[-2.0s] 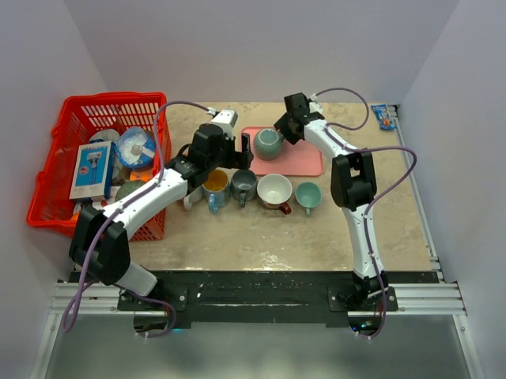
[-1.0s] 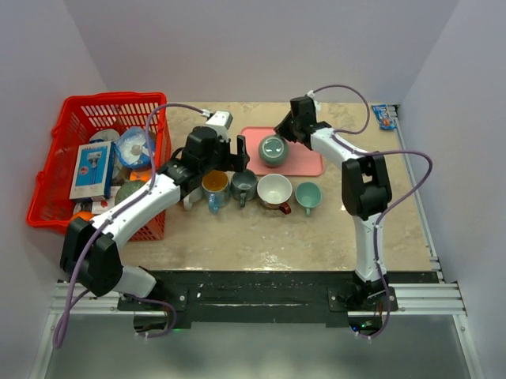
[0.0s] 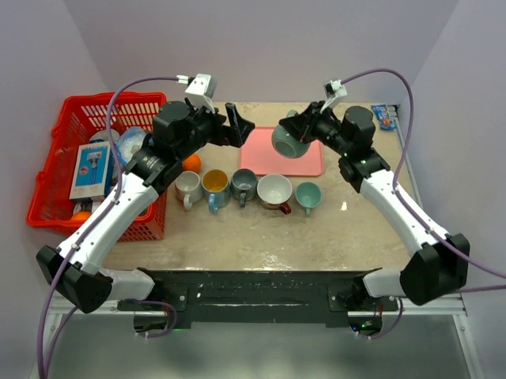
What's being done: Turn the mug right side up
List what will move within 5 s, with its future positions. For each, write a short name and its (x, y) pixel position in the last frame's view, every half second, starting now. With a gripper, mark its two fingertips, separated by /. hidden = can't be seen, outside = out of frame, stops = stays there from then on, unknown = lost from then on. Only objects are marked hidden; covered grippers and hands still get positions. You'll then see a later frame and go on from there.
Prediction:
large grey-green mug: (290, 138) (309, 168) (303, 179) (302, 180) (302, 181) (303, 181) (304, 181) (305, 183) (304, 189) (303, 193) (304, 194)
robot's left gripper: (226, 118)/(253, 124) (244, 120)/(267, 127) (274, 145)/(293, 152) (287, 165)/(299, 168) (294, 172)/(304, 175) (300, 172)/(305, 173) (303, 172)/(307, 174) (307, 170)/(312, 172) (305, 173)/(309, 176) (303, 176)/(308, 179) (303, 178)/(307, 180)
robot's right gripper: (281, 120)/(283, 119) (294, 157)/(297, 156) (290, 179)/(292, 176) (289, 185)/(291, 182) (289, 184)/(291, 181) (292, 180)/(294, 178) (294, 181)/(296, 179) (298, 180)/(303, 177) (299, 181)/(310, 176) (305, 183)/(318, 179) (320, 170)/(341, 172)

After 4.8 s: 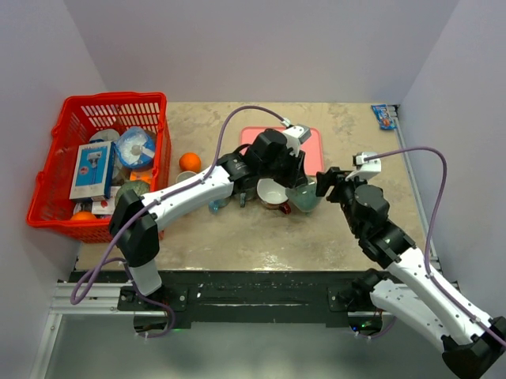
large grey-green mug: (304, 195) (306, 192) (307, 188) (300, 193) (293, 198) (293, 197) (323, 188) (347, 194) (344, 203) stops
robot's left gripper: (303, 178)/(307, 180) (303, 173)/(307, 176) (303, 169)/(307, 172) (299, 174)/(302, 178) (304, 171)/(304, 171) (299, 172)/(299, 172) (288, 167)/(289, 167) (274, 167)/(288, 179) (269, 168)/(285, 182) (266, 165)/(283, 180) (262, 163)/(279, 178)
robot's right gripper: (318, 172)/(339, 173) (318, 165)/(339, 174) (320, 172)/(335, 187) (311, 190)/(319, 204) (303, 215)/(303, 215) (302, 211)/(302, 211) (337, 186)/(337, 186) (368, 197)/(368, 197) (363, 199)/(364, 199) (359, 199)/(360, 199) (349, 188)/(372, 191)

